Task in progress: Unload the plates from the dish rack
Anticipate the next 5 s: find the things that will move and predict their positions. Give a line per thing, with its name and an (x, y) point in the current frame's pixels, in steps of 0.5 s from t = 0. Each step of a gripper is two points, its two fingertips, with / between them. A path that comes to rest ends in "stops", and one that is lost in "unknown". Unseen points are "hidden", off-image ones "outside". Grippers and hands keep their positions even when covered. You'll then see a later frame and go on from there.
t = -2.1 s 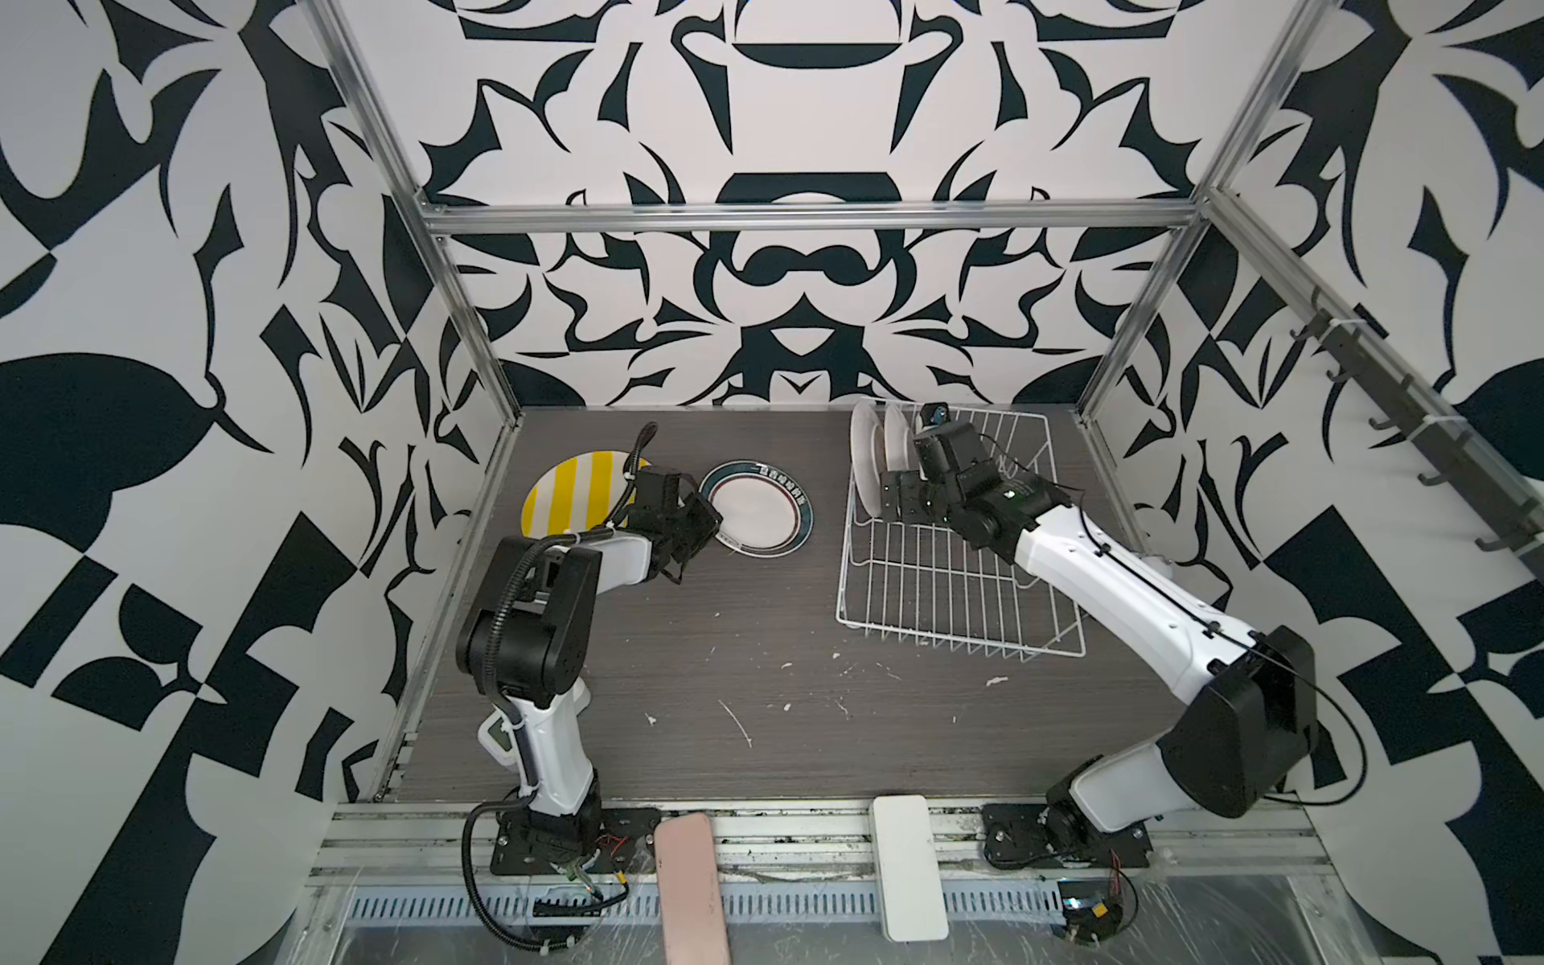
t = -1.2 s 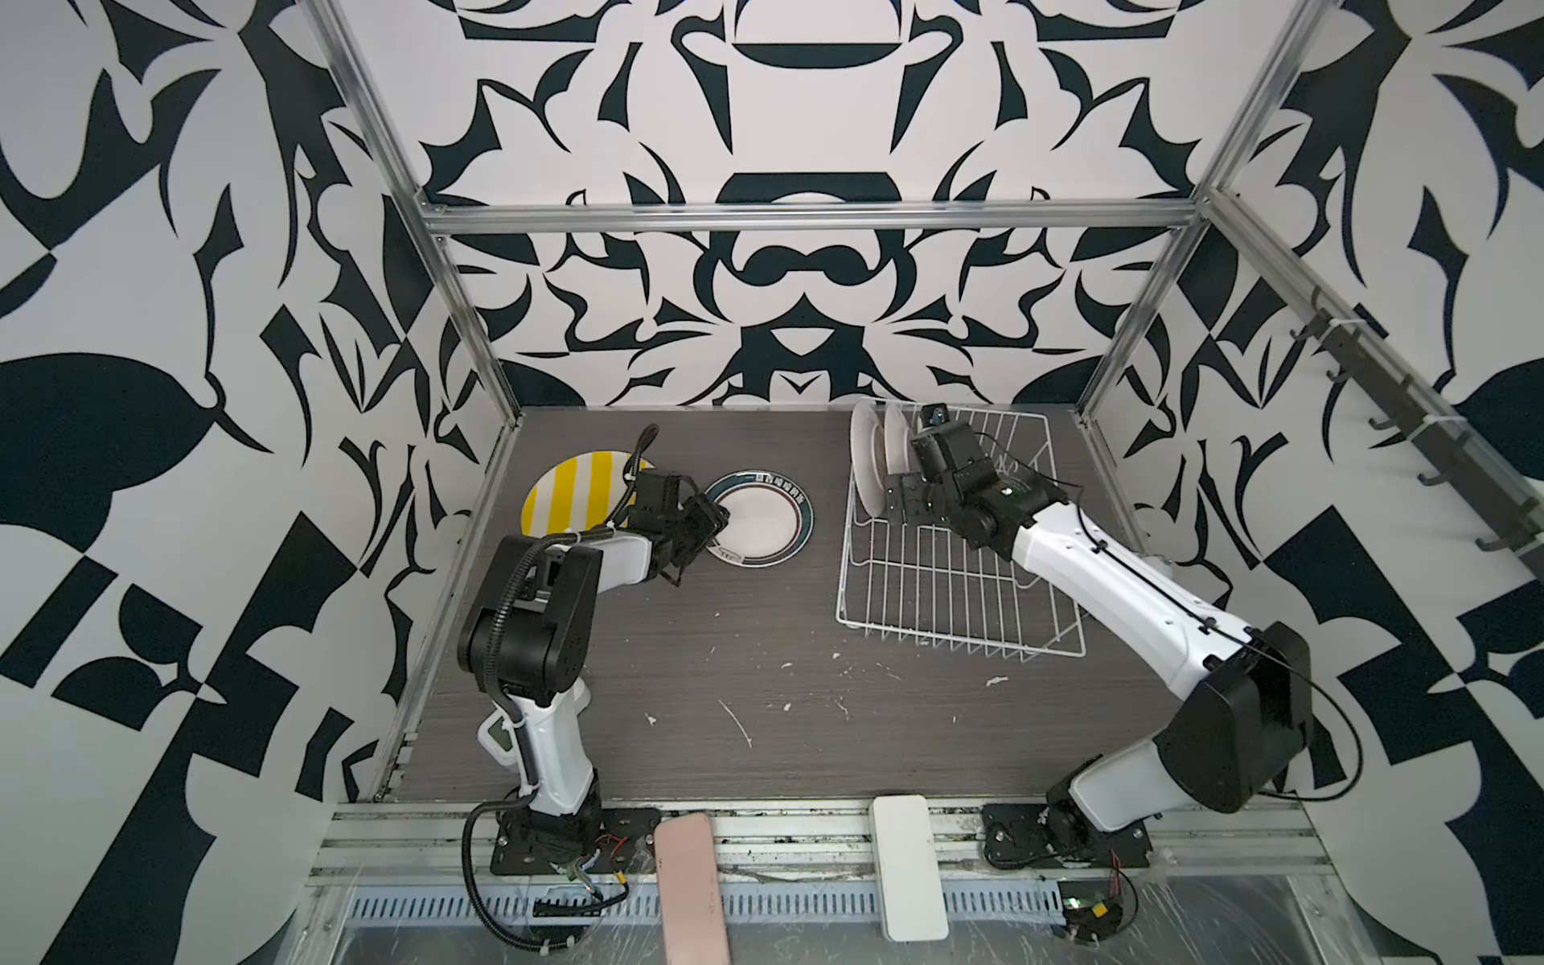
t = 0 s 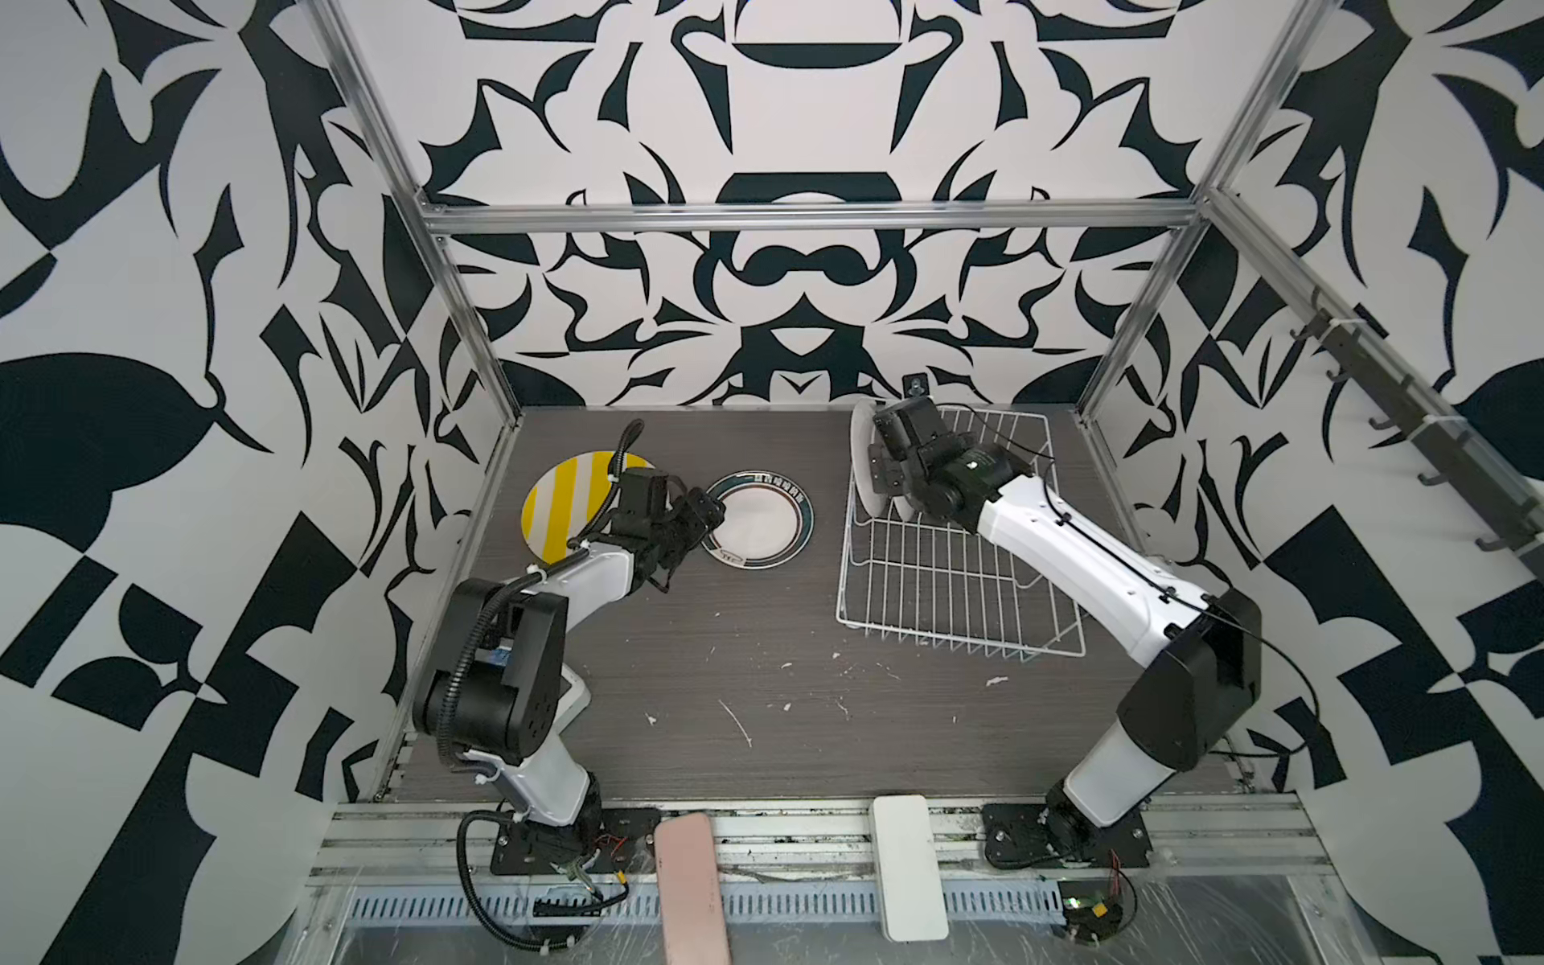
left gripper: (724, 504)/(717, 528) (720, 521)/(719, 543) (738, 531)/(733, 555) (741, 534)/(736, 558) stops
right gripper: (883, 466)/(898, 490) (869, 462)/(899, 470) (873, 454)/(907, 454) stops

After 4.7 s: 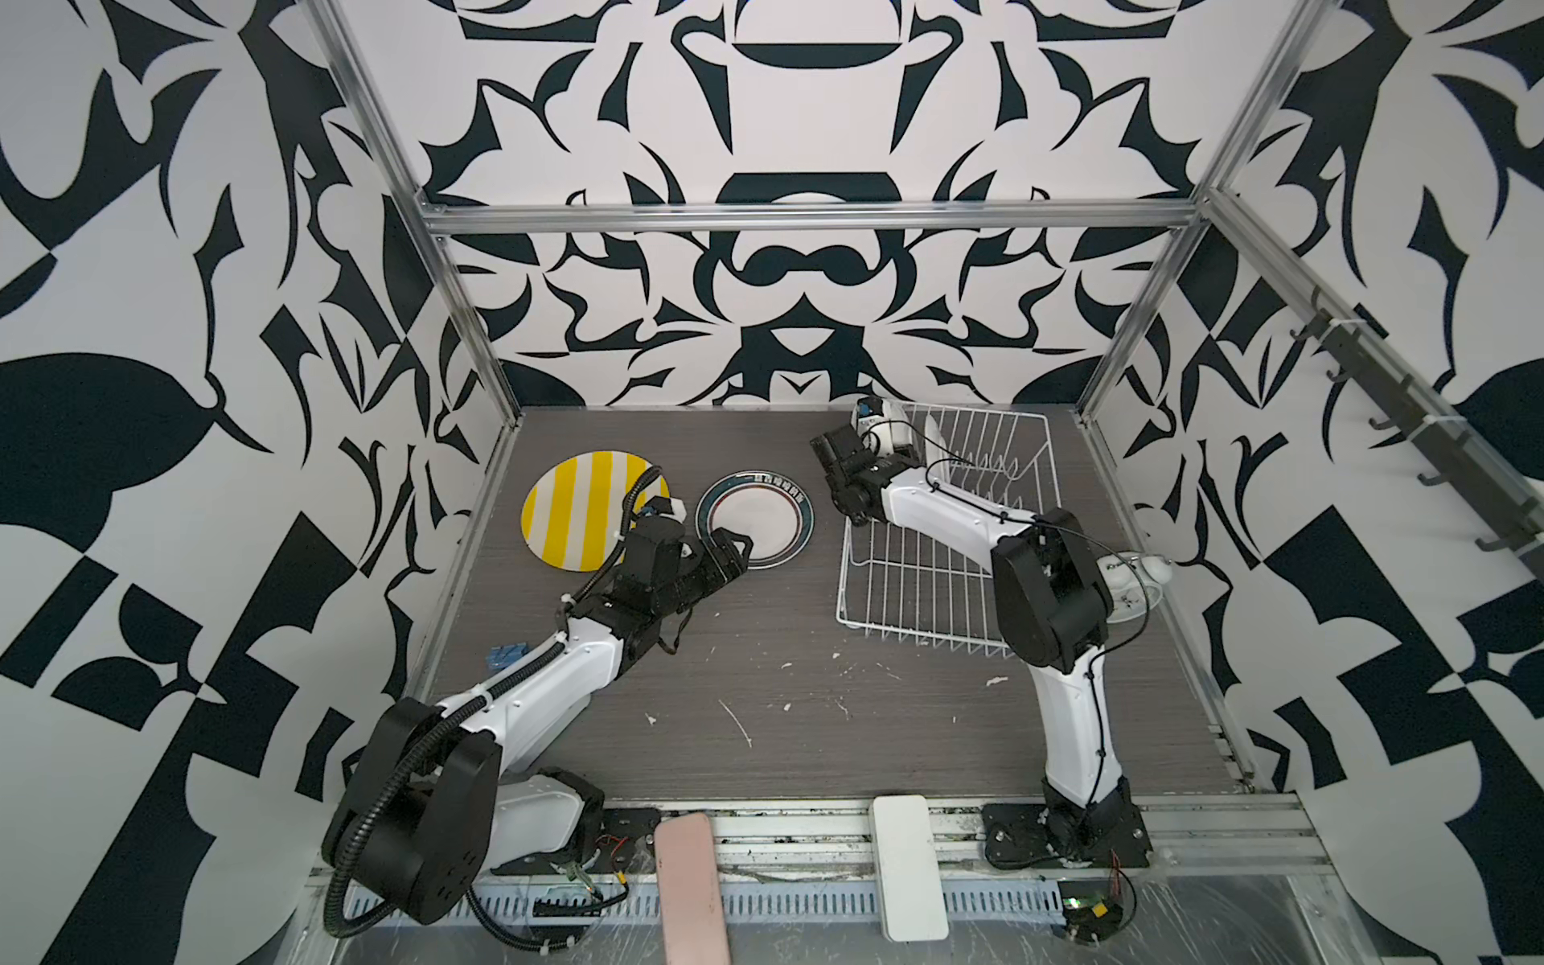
white plate with orange sunburst: (898, 456) (896, 452) (895, 446) (892, 441) (889, 435) (886, 431) (885, 426) (880, 413) (868, 431) (843, 467) (816, 495)
right gripper: (898, 451)/(910, 449) (898, 448)/(910, 446) (898, 444)/(910, 441) (896, 441)/(908, 439) (892, 438)/(904, 435) (890, 435)/(902, 433) (888, 434)/(900, 432) (880, 436)/(892, 434) (876, 464)/(886, 463) (866, 483)/(873, 488) (850, 495)/(855, 505)

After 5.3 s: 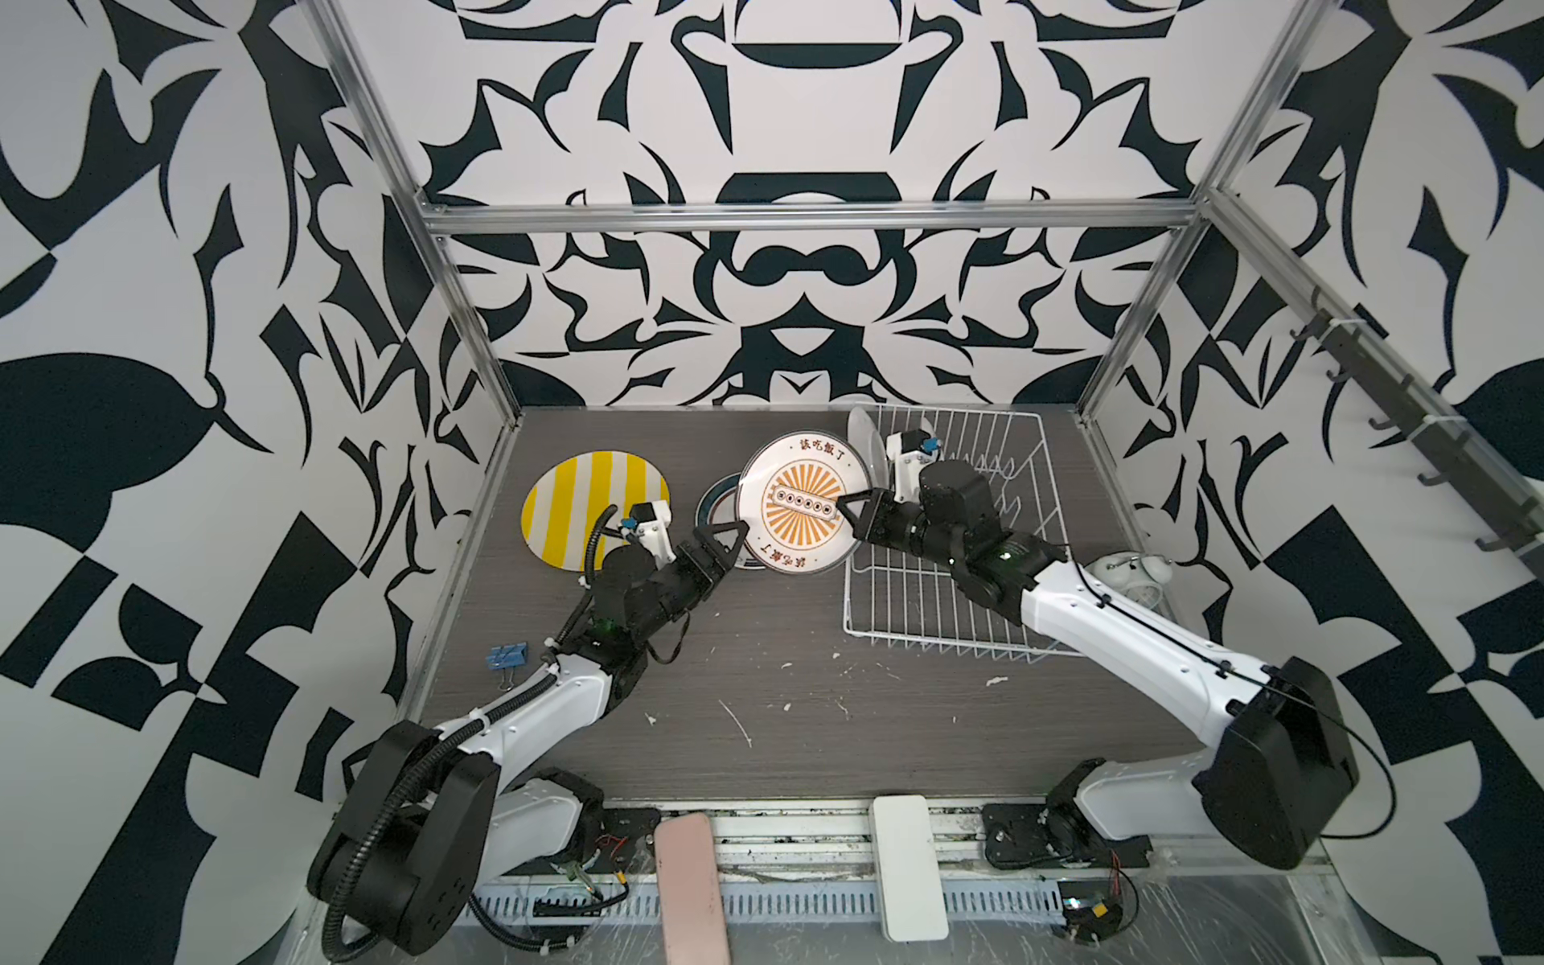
white plate with orange sunburst: (803, 502) (785, 513) (780, 518) (777, 521) (760, 509) (753, 507) (754, 502) (754, 510) stops
left gripper: (745, 524)/(736, 552) (741, 528)/(734, 546) (735, 533)/(731, 544) (729, 538)/(726, 545) (717, 531)/(714, 538) (712, 524)/(709, 531) (713, 513)/(711, 523) (714, 518)/(711, 528) stops
right gripper: (837, 499)/(842, 509) (819, 511)/(824, 521) (811, 508)/(823, 524) (803, 499)/(827, 526) (823, 468)/(852, 497) (835, 446)/(861, 478) stops

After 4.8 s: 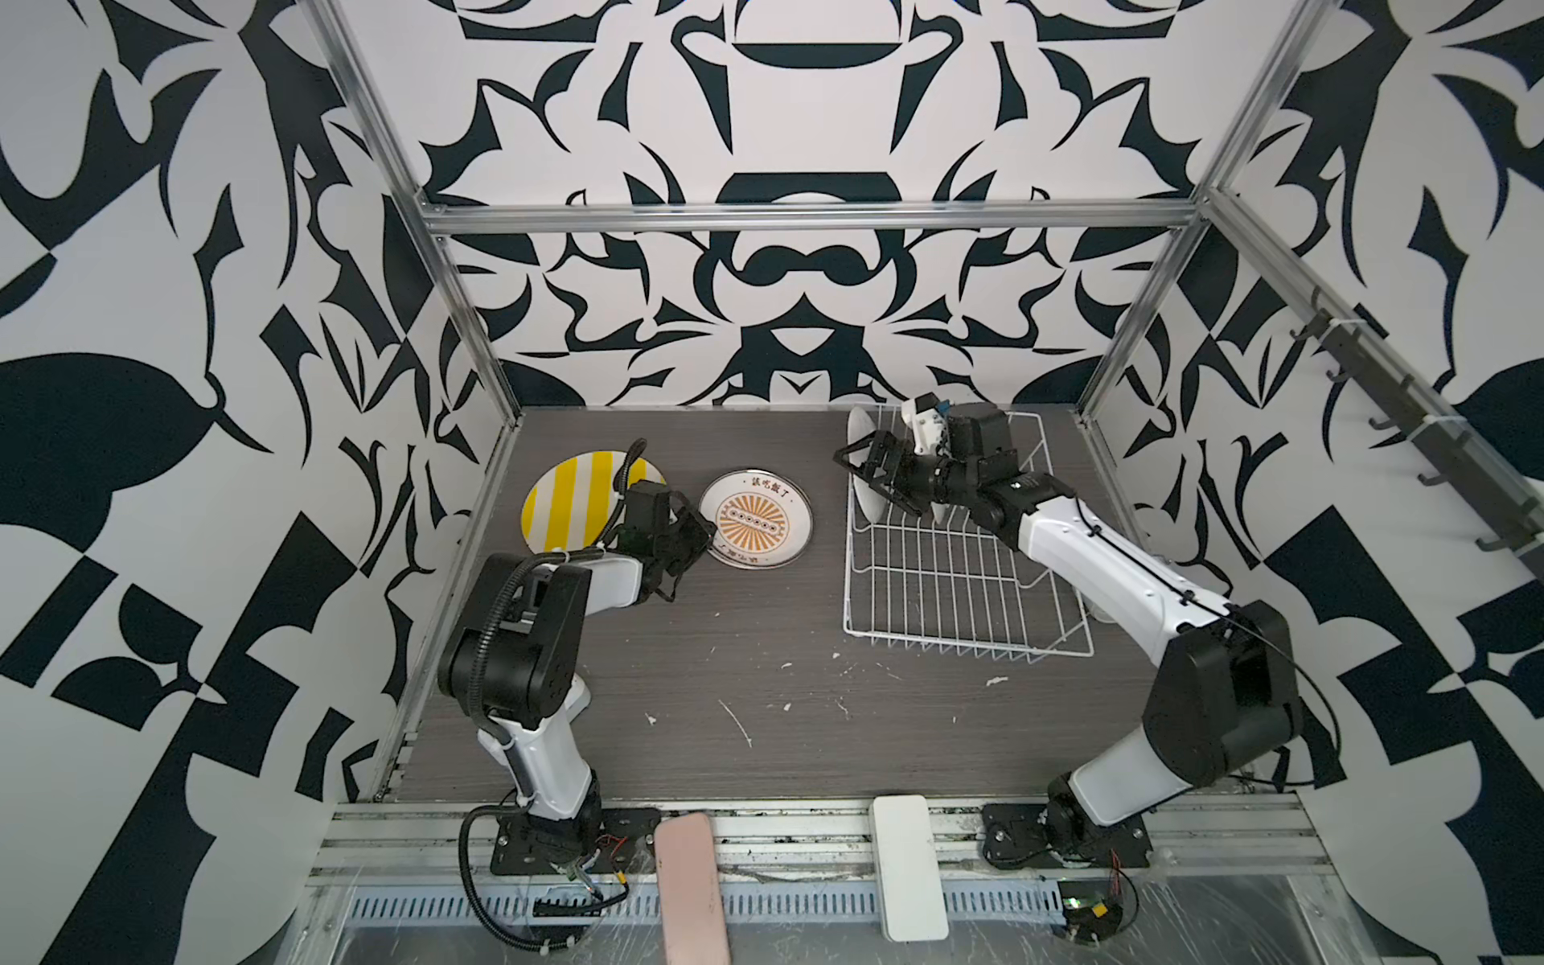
right gripper: (835, 454)/(861, 482) (837, 454)/(864, 482) (837, 454)/(864, 482) (837, 454)/(864, 482) (839, 454)/(866, 482) (843, 454)/(868, 482) (846, 454)/(870, 482) (853, 455)/(869, 485) (850, 458)/(856, 492) (791, 458)/(815, 482) (810, 445)/(841, 451)

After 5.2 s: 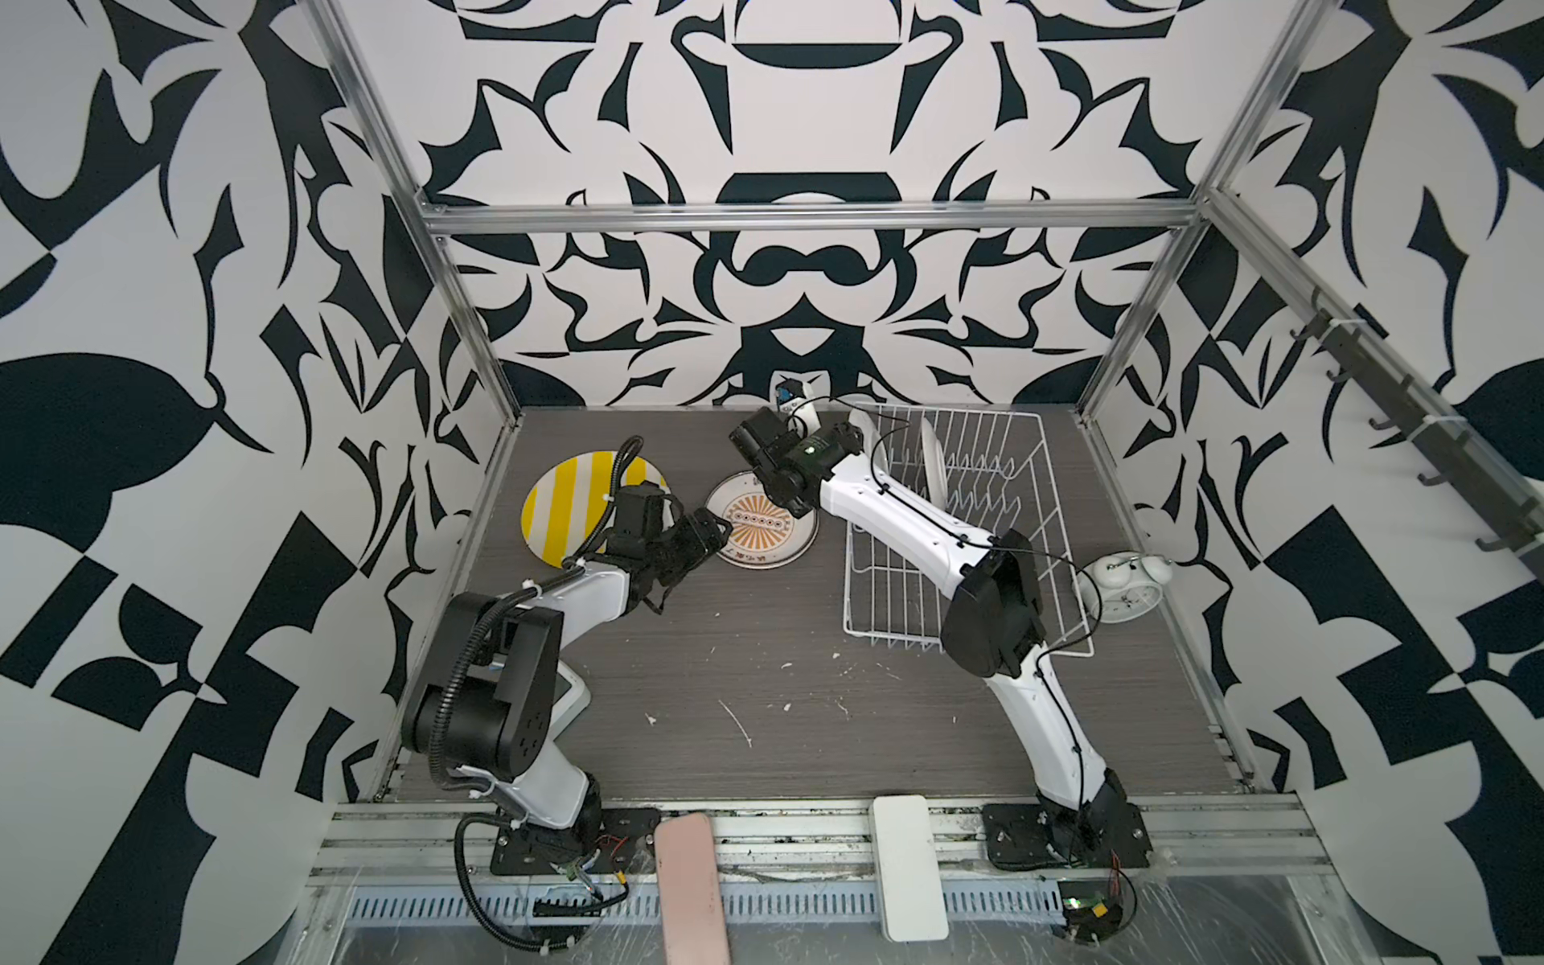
white plate with red characters: (864, 463) (864, 463) (864, 463) (864, 463) (864, 463) (864, 463) (864, 463) (864, 462) (864, 458) (866, 443) (860, 431)
right gripper: (818, 439)/(852, 439) (828, 439)/(860, 438) (838, 439)/(869, 437) (844, 439)/(874, 437) (848, 440)/(876, 437) (854, 441)/(874, 439) (859, 441)/(871, 439) (859, 441)/(871, 438) (860, 437)/(872, 435) (863, 429)/(875, 427) (859, 425)/(871, 422)

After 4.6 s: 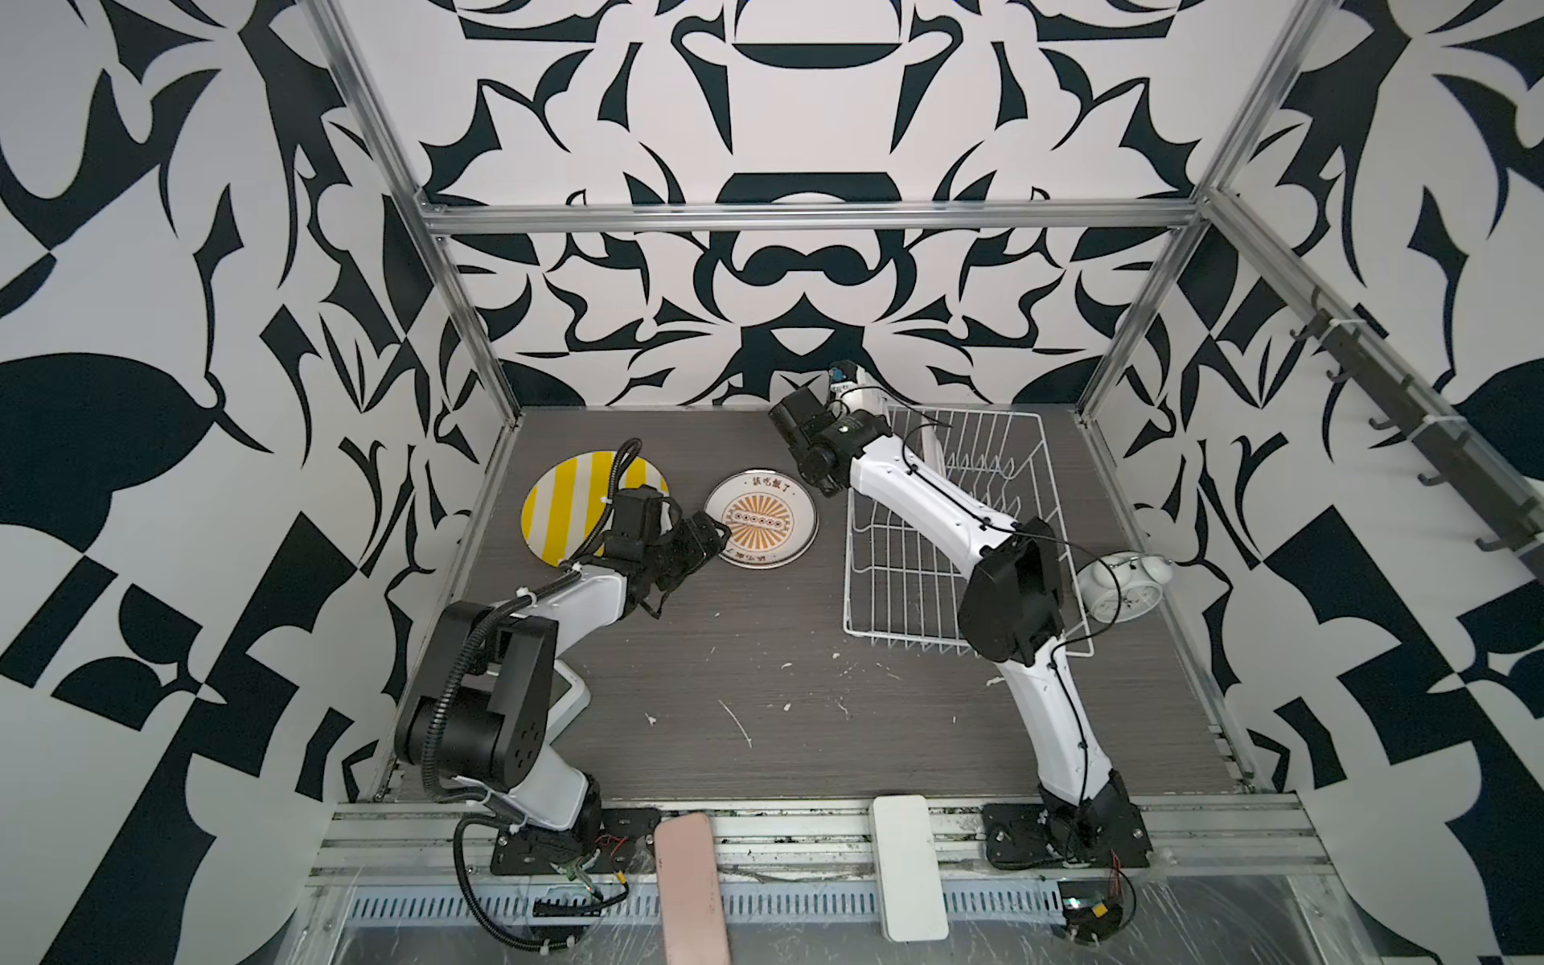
white plate with red characters: (866, 439) (858, 428) (854, 423) (869, 438) (872, 476) (858, 499) (847, 503) (832, 502) stops
left gripper: (729, 524)/(721, 543) (727, 517)/(720, 540) (726, 515)/(719, 539) (731, 522)/(722, 548) (755, 524)/(742, 555) (783, 517)/(765, 551) (791, 514)/(773, 544) (789, 512)/(774, 539) (783, 516)/(776, 528) stops
right gripper: (864, 427)/(876, 425) (857, 424)/(869, 421) (855, 429)/(867, 427) (871, 460)/(882, 459) (885, 497)/(892, 501) (883, 504)/(888, 514) (873, 504)/(878, 514) (860, 502)/(865, 512) (857, 502)/(862, 511) (853, 495)/(868, 516) (851, 484)/(877, 518)

